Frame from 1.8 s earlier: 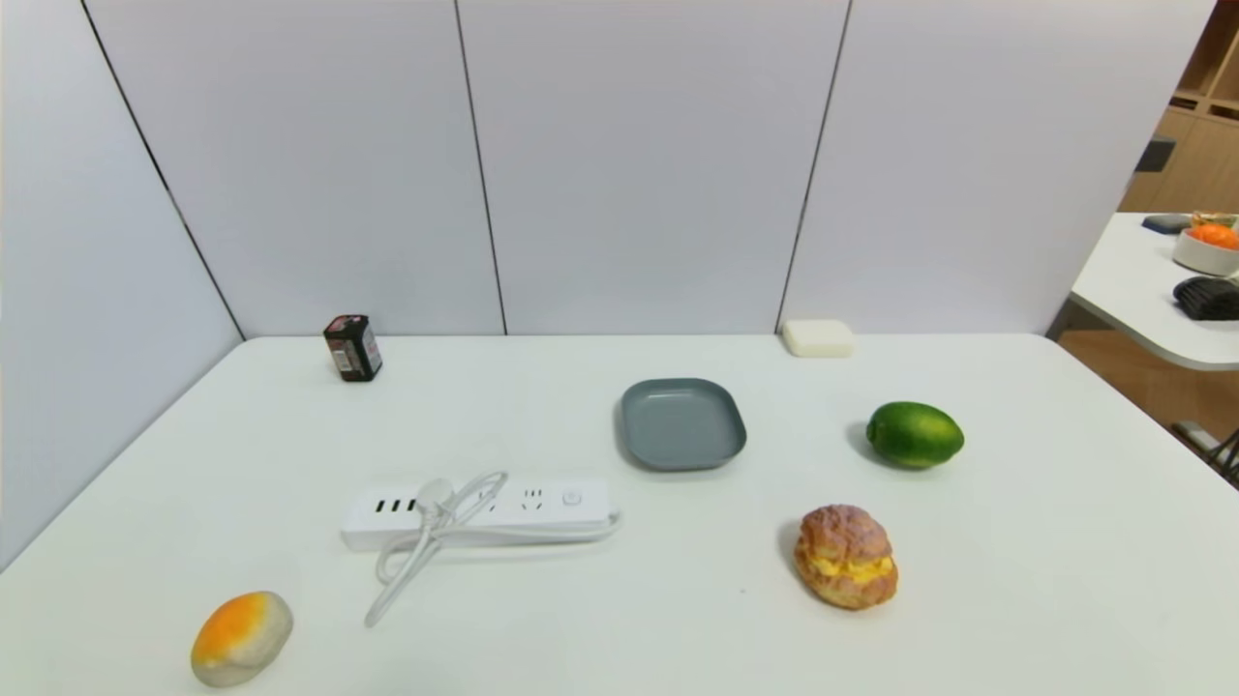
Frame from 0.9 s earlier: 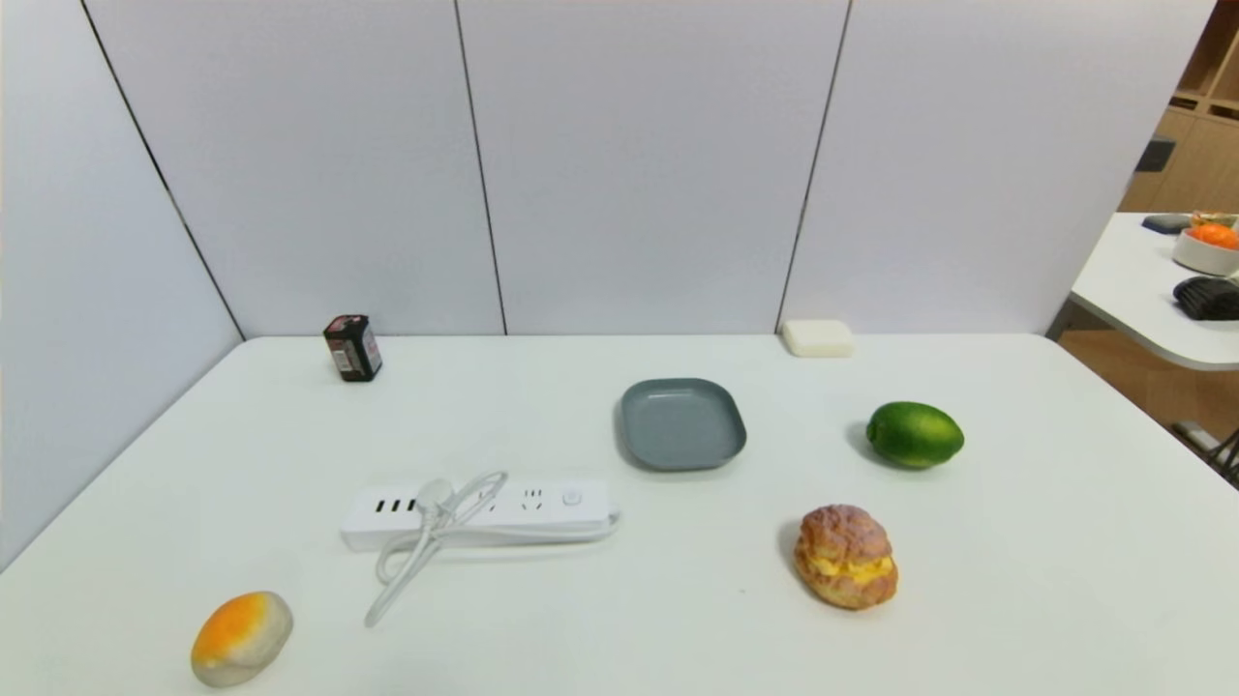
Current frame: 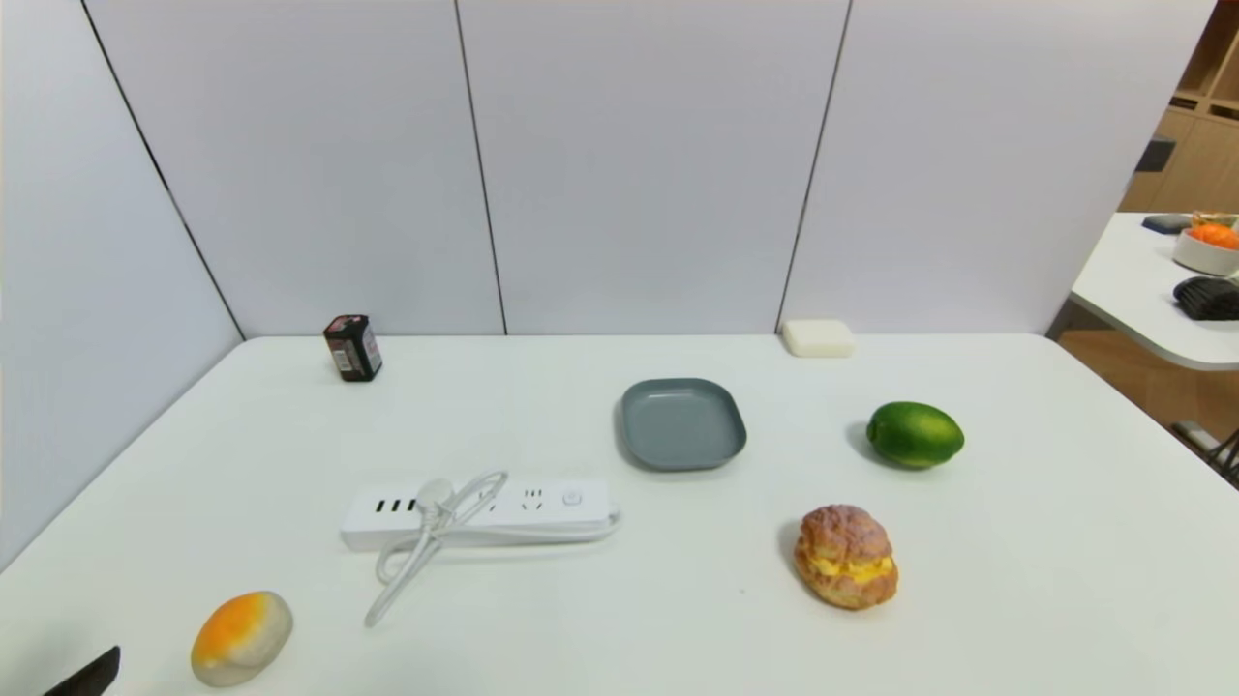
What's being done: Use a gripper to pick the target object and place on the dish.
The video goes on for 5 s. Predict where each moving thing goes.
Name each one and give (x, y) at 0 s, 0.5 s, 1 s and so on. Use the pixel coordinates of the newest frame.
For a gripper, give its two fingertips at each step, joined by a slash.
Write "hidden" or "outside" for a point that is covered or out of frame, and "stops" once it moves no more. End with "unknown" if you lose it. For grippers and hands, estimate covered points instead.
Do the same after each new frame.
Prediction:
robot's left gripper: outside/(115, 640) (216, 418)/(272, 526) (395, 402)/(407, 505) (426, 426)/(434, 523) (447, 452)/(452, 546) (462, 467)/(465, 557) (467, 477)/(469, 565) (468, 476)/(467, 563) (470, 477)/(466, 564) (470, 480)/(466, 566) (465, 503)/(462, 556)

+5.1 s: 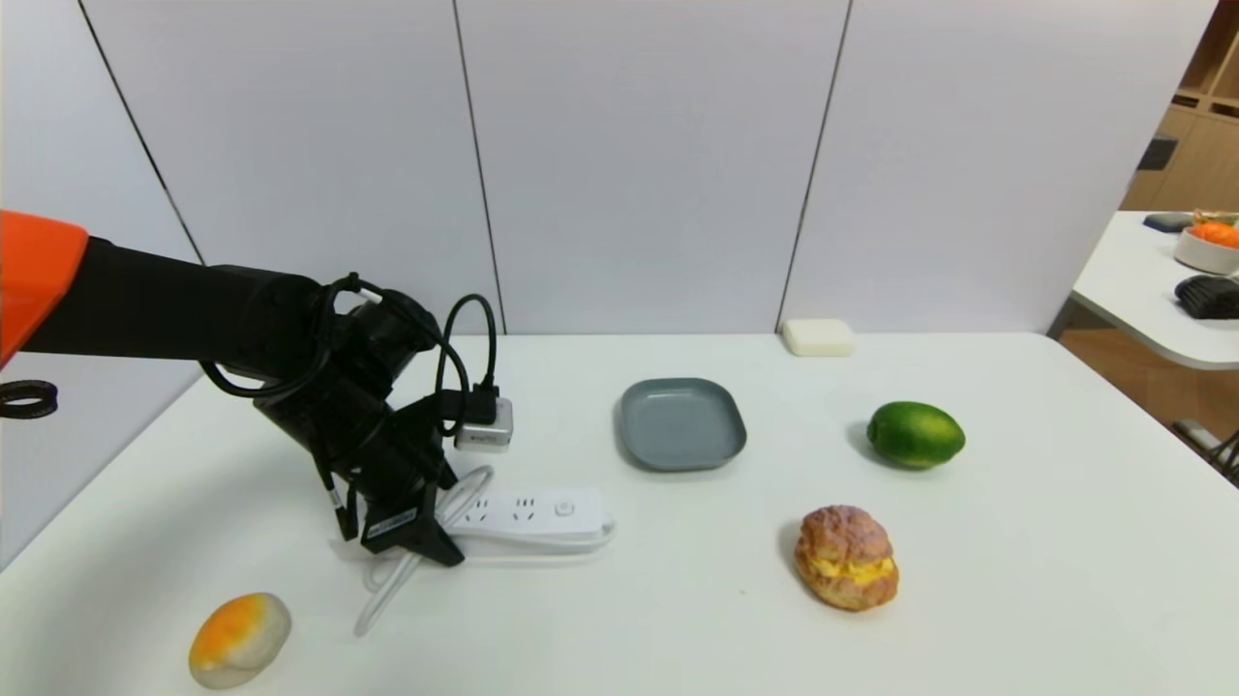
white power strip with cord: (468, 530) (464, 531) (452, 530) (457, 515) (499, 463) (549, 425) (615, 416) (655, 417) (660, 419) (664, 415) (667, 411)
robot's left gripper: (463, 507)/(460, 556) (462, 505)/(459, 552) (459, 494)/(456, 540) (458, 489)/(456, 535) (473, 451)/(472, 496) (550, 386)/(552, 429) (624, 378)/(628, 418) (649, 391)/(653, 431) (656, 390)/(660, 430) stops

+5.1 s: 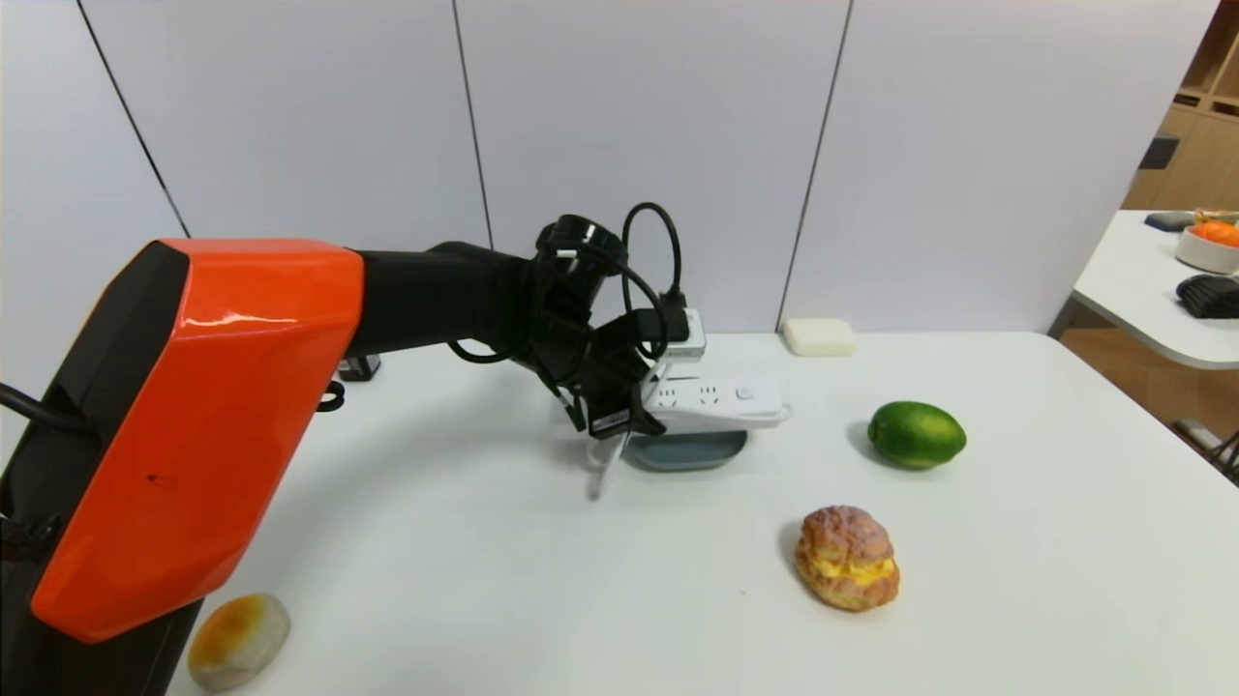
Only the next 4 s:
robot's left gripper: (661, 384)/(666, 423) (660, 385)/(665, 425) (656, 371)/(665, 434) (598, 345)/(608, 425) (366, 362)/(387, 477) (73, 496)/(177, 611) outside outside outside

